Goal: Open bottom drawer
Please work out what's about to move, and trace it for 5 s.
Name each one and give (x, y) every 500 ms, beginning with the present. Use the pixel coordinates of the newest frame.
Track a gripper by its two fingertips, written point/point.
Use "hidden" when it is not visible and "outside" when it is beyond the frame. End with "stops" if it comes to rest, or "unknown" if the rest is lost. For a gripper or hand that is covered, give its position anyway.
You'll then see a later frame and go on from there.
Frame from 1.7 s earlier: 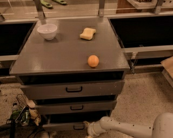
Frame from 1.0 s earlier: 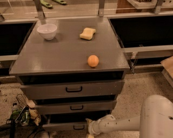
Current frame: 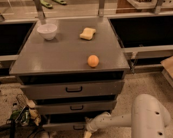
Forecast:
grey drawer with black handle: (78, 121) (78, 121) (78, 121) (78, 121) (78, 122) (78, 123) (78, 124) (78, 126) (78, 128) stops
white robot gripper: (85, 118)/(85, 137) (84, 117)/(83, 137) (83, 118)/(83, 137) (82, 118)/(82, 137) (82, 119)/(83, 137) (82, 122)/(84, 137) (83, 125)/(85, 137) (83, 129)/(86, 137) (84, 132)/(87, 137) (84, 134)/(87, 137) (85, 135)/(88, 137)

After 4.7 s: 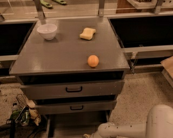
white robot gripper: (84, 135)/(87, 137) (85, 135)/(88, 137) (86, 134)/(88, 137) (87, 132)/(89, 137) (88, 128)/(90, 137) (87, 129)/(89, 137) (86, 131)/(88, 137) (87, 130)/(89, 137) (88, 129)/(90, 137) (87, 129)/(89, 137) (86, 131)/(88, 137)

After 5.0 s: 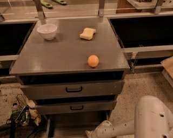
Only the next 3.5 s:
grey drawer with black handle: (78, 129) (78, 129) (78, 130) (78, 130) (78, 131) (78, 132) stops
white robot gripper: (86, 131)/(88, 137) (85, 132)/(88, 137) (85, 133)/(87, 137) (85, 134)/(87, 137) (85, 135)/(88, 137) (85, 136)/(88, 137) outside outside

